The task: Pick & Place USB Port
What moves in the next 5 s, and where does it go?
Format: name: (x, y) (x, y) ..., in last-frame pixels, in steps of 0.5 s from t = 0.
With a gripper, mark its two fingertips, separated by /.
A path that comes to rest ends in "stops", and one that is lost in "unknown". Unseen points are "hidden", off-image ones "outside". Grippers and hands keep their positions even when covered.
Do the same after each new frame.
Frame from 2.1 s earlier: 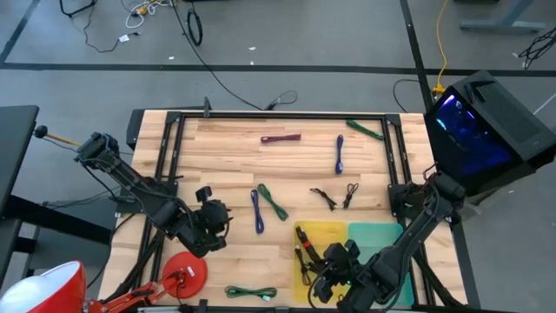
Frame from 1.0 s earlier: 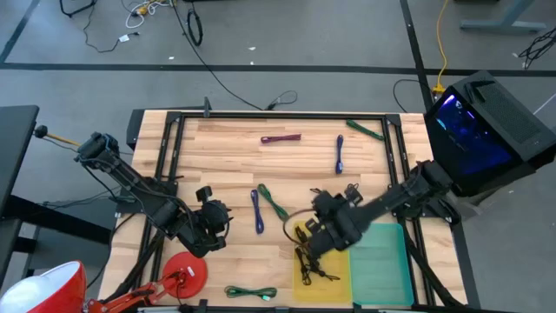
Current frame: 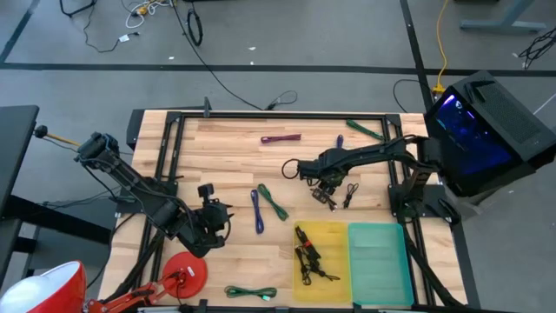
black USB cable: (324, 199) (323, 200) (323, 200) (323, 200) (325, 199) (328, 197) (313, 200) (310, 229) (314, 252) (316, 261) (319, 271)
robot's right gripper: (330, 187)/(334, 181) (322, 195)/(326, 189) (319, 197)/(323, 191) (319, 196)/(323, 190) (318, 197)/(323, 191) (324, 194)/(324, 193) (306, 189)/(307, 188) (306, 233)/(307, 232) (320, 256)/(320, 255) (319, 268)/(324, 260) (316, 227)/(323, 221)

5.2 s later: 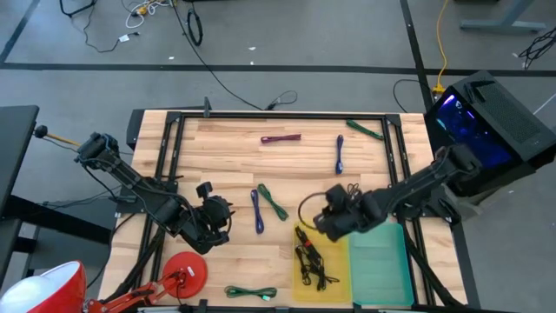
black USB cable: (350, 195) hidden hidden hidden hidden hidden hidden (330, 220) (331, 252) (325, 255) (325, 254)
robot's right gripper: (323, 209)/(329, 205) (341, 190)/(347, 187) (354, 191)/(362, 190) (349, 199)/(362, 197) (351, 198)/(363, 196) (354, 197)/(355, 197) (345, 189)/(346, 188) (329, 228)/(329, 227) (331, 259)/(332, 258) (324, 263)/(327, 260) (321, 261)/(326, 255)

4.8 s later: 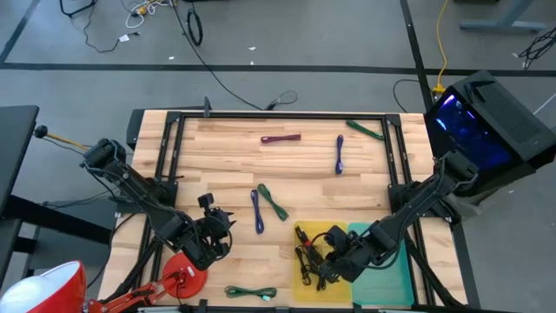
robot's left gripper: (233, 214)/(235, 220) (233, 214)/(235, 221) (237, 213)/(239, 219) (237, 212)/(239, 218) (238, 210)/(240, 216) (238, 208)/(240, 214) (240, 201)/(242, 207) (241, 193)/(244, 199) (242, 188)/(245, 194) stops
robot's right gripper: (322, 263)/(327, 258) (310, 245)/(315, 238) (312, 188)/(319, 183) (330, 152)/(338, 149) (339, 135)/(348, 133) (360, 130)/(369, 128) (362, 132)/(370, 128) (360, 134)/(367, 129) (360, 133)/(367, 129) (357, 135)/(363, 130) (346, 154)/(350, 148)

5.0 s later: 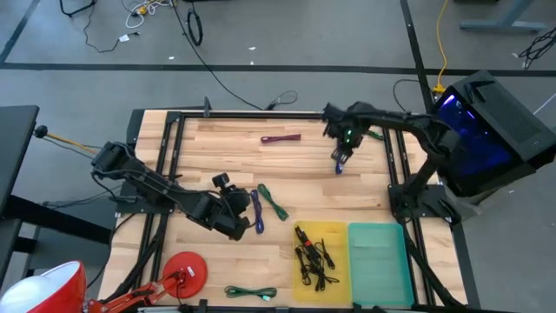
teal plastic tray: (380, 263) (380, 263) (380, 263) (380, 263) (380, 263) (380, 263) (379, 261) (377, 250) stops
robot's left gripper: (244, 189)/(247, 194) (244, 191)/(246, 196) (245, 187)/(247, 193) (248, 185)/(250, 190) (249, 185)/(251, 190) (250, 184)/(252, 189) (250, 184)/(252, 190) (250, 184)/(252, 190) (251, 185)/(252, 190) (251, 184)/(253, 190) (253, 181)/(255, 186)
robot's right gripper: (346, 154)/(350, 148) (356, 145)/(360, 140) (363, 133)/(369, 128) (356, 132)/(364, 126) (357, 134)/(365, 129) (342, 140)/(350, 135) (334, 138)/(341, 132) (334, 128)/(342, 123) (348, 131)/(356, 126) (358, 130)/(367, 125) (358, 130)/(366, 125)

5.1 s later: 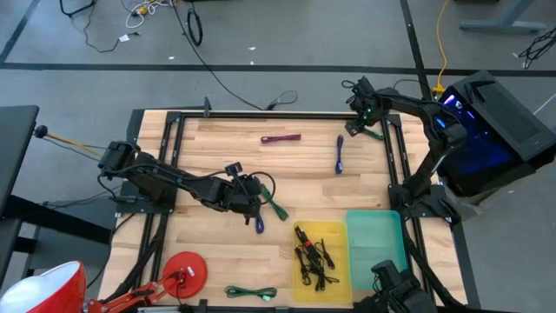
green USB cable: (365, 130) (365, 130) (365, 130) (365, 130) (365, 130) (365, 130) (365, 129) (364, 129) (347, 132) (335, 158) (343, 201)
teal plastic tray: (377, 250) (377, 250) (377, 250) (374, 237) stops
robot's right gripper: (358, 129)/(366, 124) (357, 134)/(365, 129) (347, 147)/(354, 142) (340, 135)/(347, 131) (349, 135)/(357, 130) (359, 131)/(368, 126) (363, 134)/(368, 130) (363, 129)/(363, 128) (344, 129)/(344, 129) (331, 157)/(331, 157) (341, 201)/(341, 201)

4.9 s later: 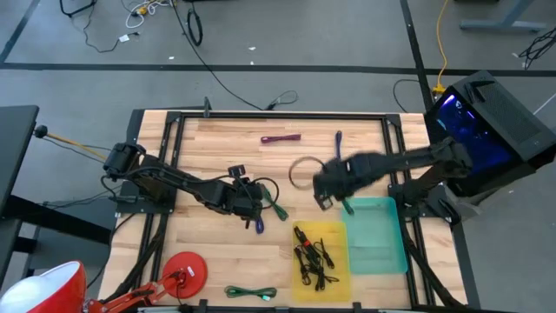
green USB cable: (340, 195) (356, 227) (363, 238) stops
robot's right gripper: (337, 193)/(337, 193) (361, 229)/(361, 229) (369, 236)/(370, 236) (362, 230)/(367, 229) (345, 186)/(349, 185) (331, 150)/(336, 148) (330, 140)/(339, 137) (331, 145)/(341, 141) (335, 154)/(344, 151) (337, 156)/(338, 155) (335, 164)/(336, 163)

